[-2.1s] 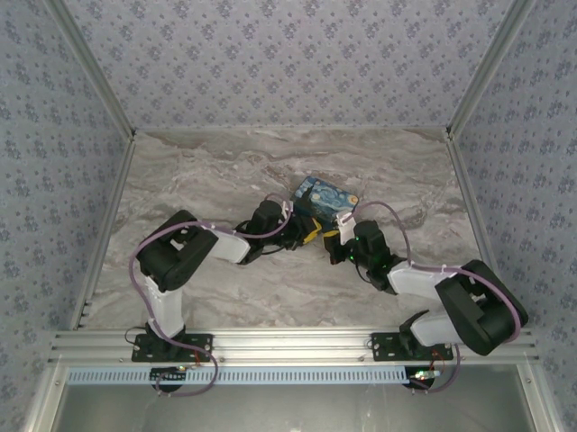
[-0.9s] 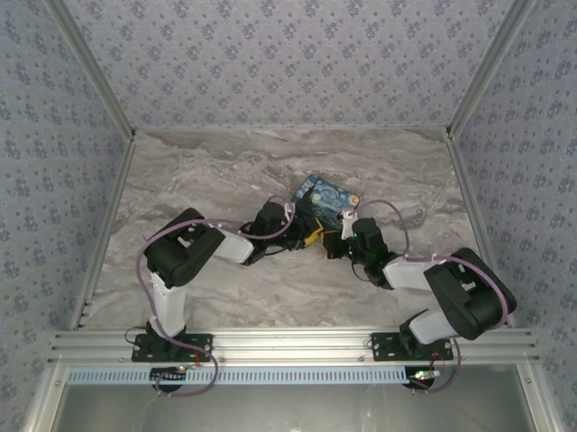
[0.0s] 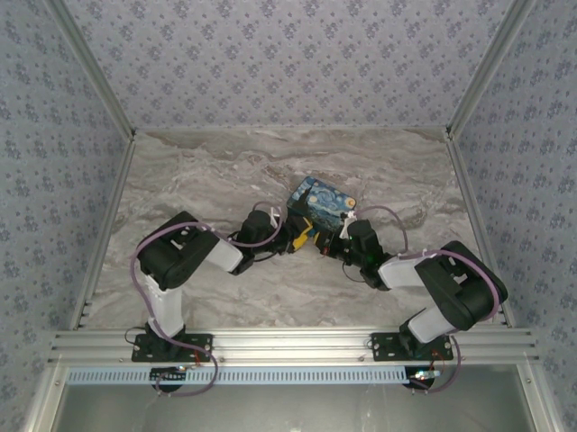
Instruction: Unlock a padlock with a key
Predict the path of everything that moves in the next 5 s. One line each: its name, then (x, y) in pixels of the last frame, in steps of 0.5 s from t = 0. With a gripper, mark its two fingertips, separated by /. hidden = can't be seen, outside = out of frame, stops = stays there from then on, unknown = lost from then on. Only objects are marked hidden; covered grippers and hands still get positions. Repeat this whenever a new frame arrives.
robot's left gripper: (309, 232)/(313, 221) (309, 232)/(311, 224) (314, 225)/(315, 222) (313, 227)/(314, 225) (313, 230)/(314, 228) (314, 232)/(314, 230) (314, 232)/(314, 230) (314, 231)/(314, 229) (313, 230)/(314, 228) (313, 231)/(315, 226) (302, 242)/(309, 226)
robot's right gripper: (315, 236)/(315, 236) (313, 235)/(313, 236) (312, 235)/(313, 236) (318, 228)/(327, 230) (316, 232)/(329, 221) (314, 255)/(320, 240) (312, 244)/(314, 237) (312, 239)/(314, 236) (312, 237)/(312, 236) (312, 238)/(312, 238) (317, 243)/(318, 243)

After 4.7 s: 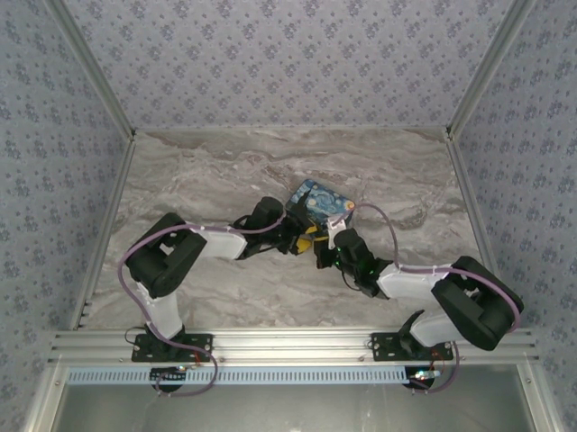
Starry Night tin box: (320, 208) (321, 209) (323, 208) (324, 208) (325, 208) (315, 215) (308, 218) (302, 218) stops
small silver key: hidden (323, 242) (326, 242) (329, 242) (331, 243) (330, 246) (323, 255) (319, 255) (318, 255) stops
robot's left gripper: (312, 237)/(317, 225) (296, 236)/(303, 218) (276, 226)/(287, 209) (287, 201)/(305, 188) (290, 197)/(307, 186) (276, 211)/(291, 199) (266, 219)/(281, 206) (259, 228)/(274, 214) stops
robot's right gripper: (314, 240)/(315, 240) (322, 243)/(322, 243) (326, 243)/(327, 243) (328, 243)/(329, 243) (330, 244)/(330, 244) (330, 247)/(331, 247) (332, 244)/(341, 251) (324, 238)/(343, 241) (310, 233)/(323, 234) (304, 233)/(313, 233) (305, 234)/(311, 234)

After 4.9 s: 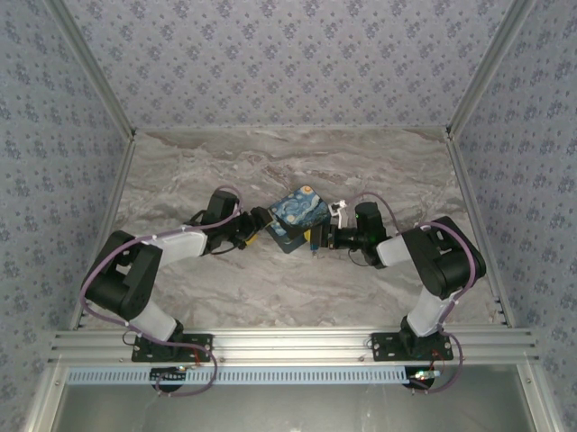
small blue padlock: (314, 244) (310, 246) (306, 247) (306, 247) (306, 248) (307, 248) (307, 248) (310, 244) (319, 239) (325, 248) (327, 270)
small silver key: (315, 256) (308, 256) (302, 257) (300, 257) (299, 257) (299, 257) (300, 255) (304, 251) (313, 247) (320, 257) (323, 280)
robot's left gripper: (258, 231)/(271, 217) (258, 231)/(272, 217) (258, 231)/(272, 217) (258, 231)/(272, 217) (258, 231)/(272, 217) (258, 232)/(272, 217) (258, 232)/(272, 217) (258, 232)/(272, 217) (255, 231)/(269, 215) (237, 208)/(258, 194) (198, 192)/(226, 182)
robot's right gripper: (305, 234)/(311, 233) (305, 236)/(311, 236) (304, 241)/(310, 240) (308, 241)/(309, 241) (310, 242)/(310, 242) (308, 242)/(311, 242) (307, 241)/(309, 241) (314, 238)/(314, 238) (320, 232)/(320, 232) (326, 234)/(326, 234) (329, 276)/(330, 276)

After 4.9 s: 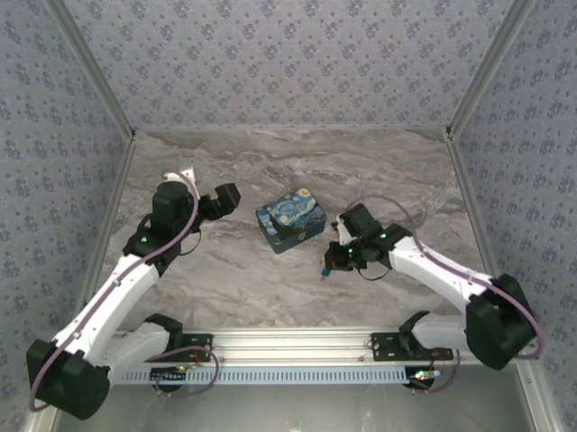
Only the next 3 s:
small blue padlock: (326, 269) (328, 275) (330, 280) stops
small silver key: (323, 279) (326, 285) (328, 292) stops
robot's left gripper: (206, 192)/(233, 182) (192, 196)/(221, 186) (166, 193)/(199, 182) (142, 204)/(178, 193) (143, 211)/(177, 199) (151, 215)/(183, 206) (163, 207)/(194, 203)
robot's right gripper: (326, 262)/(326, 262) (327, 274)/(336, 274) (348, 223)/(376, 223) (385, 227)/(419, 229) (377, 209)/(408, 207) (383, 206)/(414, 205) (383, 206)/(414, 205)

